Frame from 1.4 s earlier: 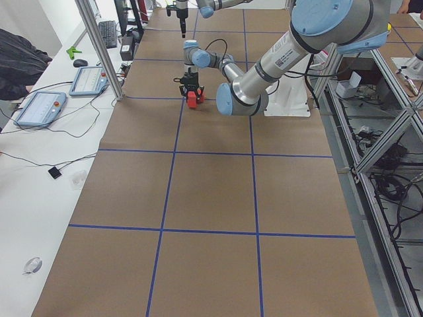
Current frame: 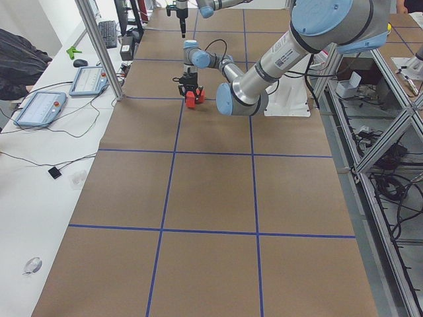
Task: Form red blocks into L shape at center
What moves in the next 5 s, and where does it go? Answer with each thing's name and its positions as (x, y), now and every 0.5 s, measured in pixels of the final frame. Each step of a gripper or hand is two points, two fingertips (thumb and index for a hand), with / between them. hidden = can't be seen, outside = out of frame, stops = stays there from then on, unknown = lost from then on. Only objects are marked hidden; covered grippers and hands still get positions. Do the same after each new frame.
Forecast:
robot's left gripper: (195, 104)/(186, 103) (195, 104)/(187, 103) (195, 104)/(187, 103) (195, 104)/(187, 103) (197, 103)/(185, 101) (197, 102)/(183, 100) (194, 99)/(181, 96) (192, 121)/(184, 114) (185, 151)/(186, 138) (165, 195)/(173, 178) (160, 224)/(171, 204)
robot's right gripper: (184, 38)/(183, 32) (184, 38)/(183, 32) (184, 38)/(183, 32) (184, 38)/(183, 32) (184, 38)/(183, 32) (184, 38)/(183, 31) (183, 35)/(181, 29) (182, 33)/(181, 26) (184, 30)/(183, 23) (188, 19)/(188, 14) (198, 9)/(199, 4)

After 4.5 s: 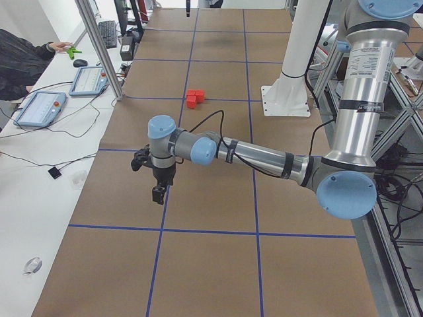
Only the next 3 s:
green-handled tool: (73, 51) (67, 51) (62, 52) (63, 52) (58, 47) (52, 41) (49, 39)
person's hand: (67, 50)/(73, 44) (63, 50)/(70, 46) (60, 50)/(68, 47) (60, 51)/(70, 49) (56, 48)/(64, 44) (50, 43)/(54, 36) (47, 43)/(52, 36)
robot's left gripper: (165, 194)/(173, 177) (160, 224)/(170, 204) (167, 229)/(177, 208) (170, 222)/(178, 201) stops
robot's right gripper: (188, 20)/(188, 14) (198, 9)/(199, 4) (206, 7)/(207, 3) (206, 7)/(208, 3) (202, 6)/(203, 1) stops

